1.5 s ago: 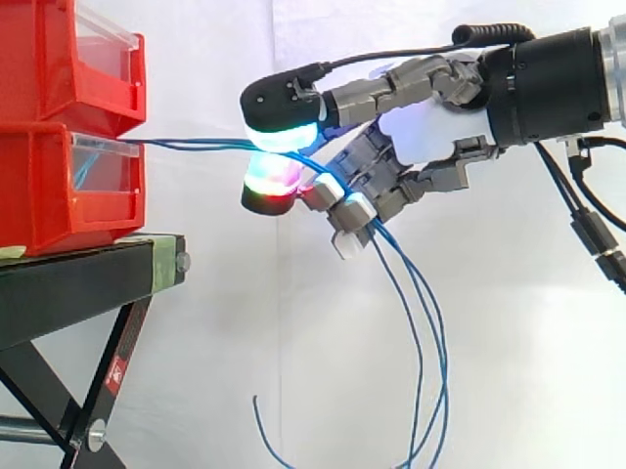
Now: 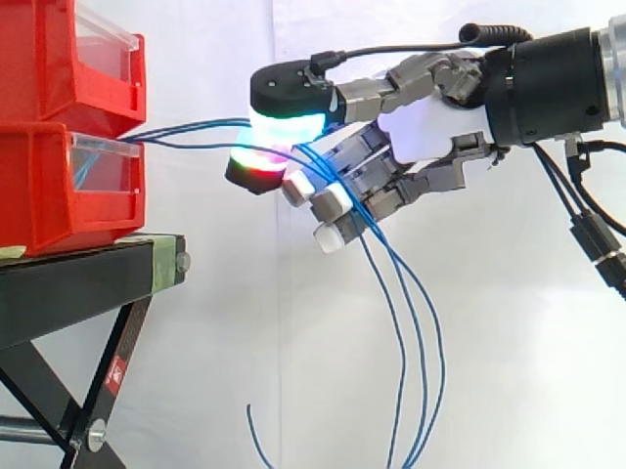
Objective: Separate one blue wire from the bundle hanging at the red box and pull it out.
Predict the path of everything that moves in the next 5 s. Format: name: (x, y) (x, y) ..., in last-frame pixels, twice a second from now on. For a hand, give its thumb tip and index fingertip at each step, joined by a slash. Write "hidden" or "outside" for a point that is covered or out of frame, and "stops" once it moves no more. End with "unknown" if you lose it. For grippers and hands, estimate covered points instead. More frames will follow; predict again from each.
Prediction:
blue wire: (358, 208) (364, 204) (371, 199) (380, 195) (387, 192) (386, 192) (385, 192) (376, 197) (366, 205) (361, 208) (360, 208)
five-fingered robot hand: (277, 136)/(261, 141) (273, 131)/(262, 140) (269, 126)/(263, 140) (267, 123)/(264, 139) (266, 122)/(264, 139) (266, 122)/(265, 139) (265, 121)/(266, 140) (265, 121)/(266, 140) (269, 126)/(265, 141) (273, 131)/(262, 138) (268, 118)/(262, 137)

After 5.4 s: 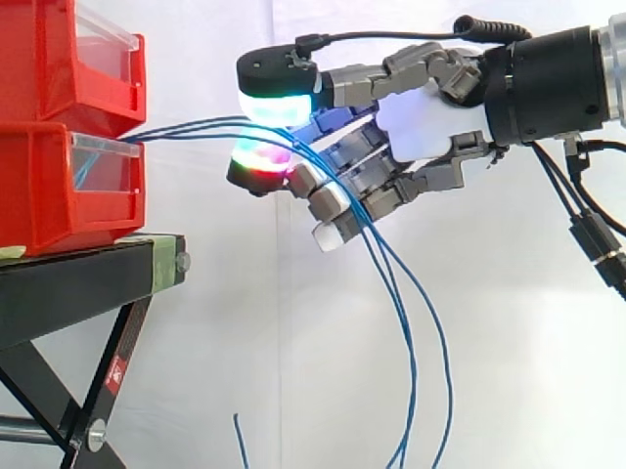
blue wire: (357, 206) (357, 206) (357, 206) (358, 206) (359, 206) (363, 202) (363, 197) (363, 192) stops
blue wire: (360, 208) (360, 208) (360, 208) (358, 209) (357, 209) (351, 214) (309, 238) (267, 262) (263, 263) (259, 265) (255, 266)
blue wire: (359, 206) (359, 206) (359, 206) (358, 207) (359, 207) (362, 204) (364, 199) (366, 194) stops
five-fingered robot hand: (265, 118)/(263, 137) (265, 119)/(263, 137) (268, 118)/(262, 137) (266, 117)/(263, 137) (264, 116)/(263, 136) (264, 115)/(262, 134) (264, 108)/(262, 128) (264, 102)/(261, 122) (263, 100)/(260, 121) stops

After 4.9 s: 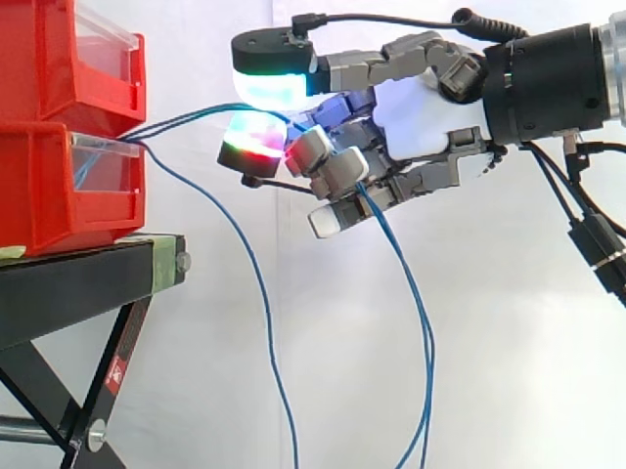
blue wire: (364, 191) (364, 191) (359, 192) (352, 193) (350, 194) (348, 196) stops
blue wire: (366, 192) (365, 192) (361, 193) (355, 194) (353, 195) (351, 197) (350, 197) (350, 197) (345, 199) stops
five-fingered robot hand: (260, 98)/(258, 119) (258, 94)/(258, 119) (259, 77)/(257, 118) (261, 101)/(256, 119) (266, 110)/(253, 117) (264, 109)/(255, 118) (262, 108)/(255, 119) (263, 107)/(255, 119) (266, 109)/(253, 117) (263, 103)/(254, 118) (260, 99)/(254, 119)

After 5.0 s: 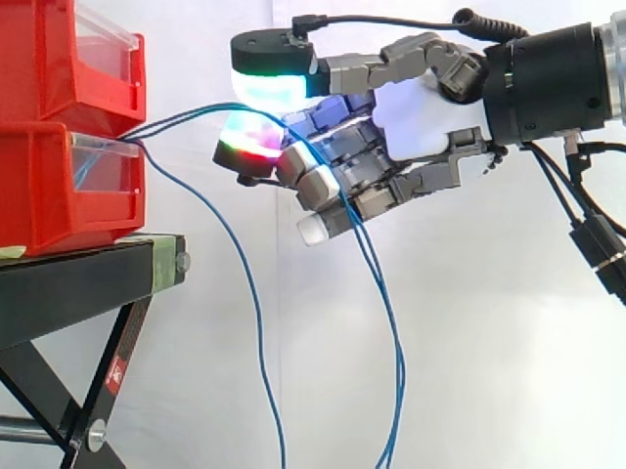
blue wire: (344, 198) (343, 197) (346, 198) (343, 199) (339, 200) (340, 200) (340, 200) (338, 203) (341, 206) (346, 212) (343, 222)
blue wire: (345, 200) (345, 199) (347, 200) (344, 201) (340, 202) (337, 203) (335, 204) (334, 206) (335, 209) (340, 216) (335, 225)
five-fingered robot hand: (260, 99)/(254, 119) (259, 95)/(250, 116) (263, 90)/(250, 118) (264, 104)/(250, 119) (265, 112)/(250, 120) (265, 113)/(250, 121) (265, 113)/(250, 121) (263, 94)/(250, 121) (265, 103)/(250, 121) (268, 114)/(252, 126) (275, 135)/(257, 147)

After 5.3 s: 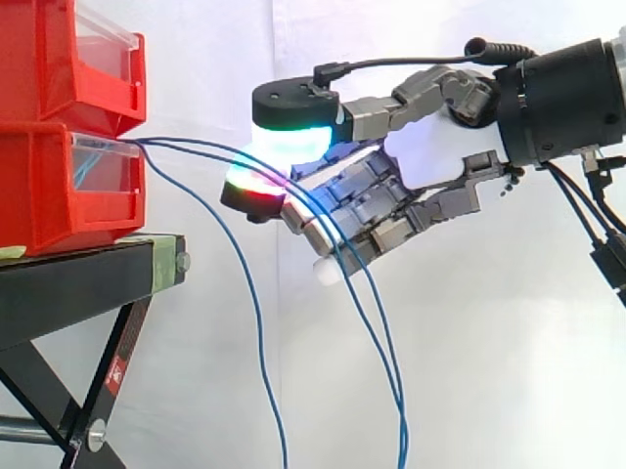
blue wire: (338, 229) (335, 231) (331, 234) (332, 228) (349, 223) (370, 219) (373, 220) stops
blue wire: (246, 268) (245, 269) (244, 269) (241, 270) (236, 271) stops
blue wire: (328, 232) (295, 248) (262, 264) (250, 268) (242, 270) stops
five-fingered robot hand: (281, 153)/(260, 164) (277, 160)/(261, 171) (273, 166)/(262, 178) (265, 157)/(256, 170) stops

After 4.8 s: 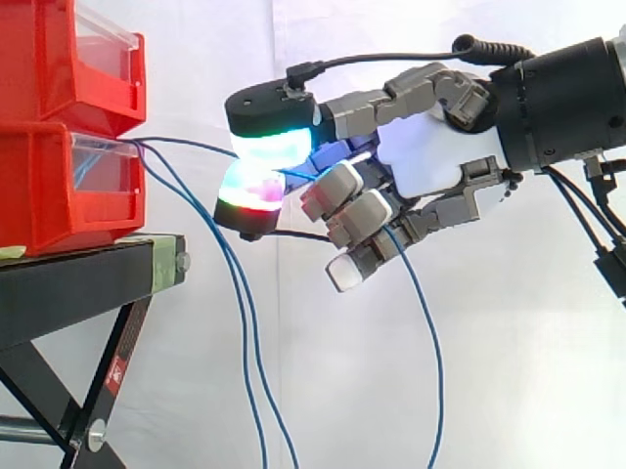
blue wire: (378, 219) (378, 219) (378, 219) (380, 221) (391, 264) (385, 332) (378, 311) (378, 239) (369, 214) (363, 204) (364, 201)
blue wire: (233, 272) (233, 272) (233, 272) (235, 272) (236, 272) (231, 272) (220, 273) stops
blue wire: (240, 271) (240, 271) (240, 271) (244, 271) (253, 271) (242, 271) (230, 272) stops
five-fingered robot hand: (262, 159)/(254, 171) (262, 159)/(254, 170) (262, 158)/(254, 170) (268, 166)/(260, 177) (320, 244)/(312, 256) (393, 331)/(386, 346) (361, 303)/(351, 320) (271, 200)/(260, 217) (247, 164)/(233, 184) (238, 148)/(223, 168) (237, 146)/(222, 166)

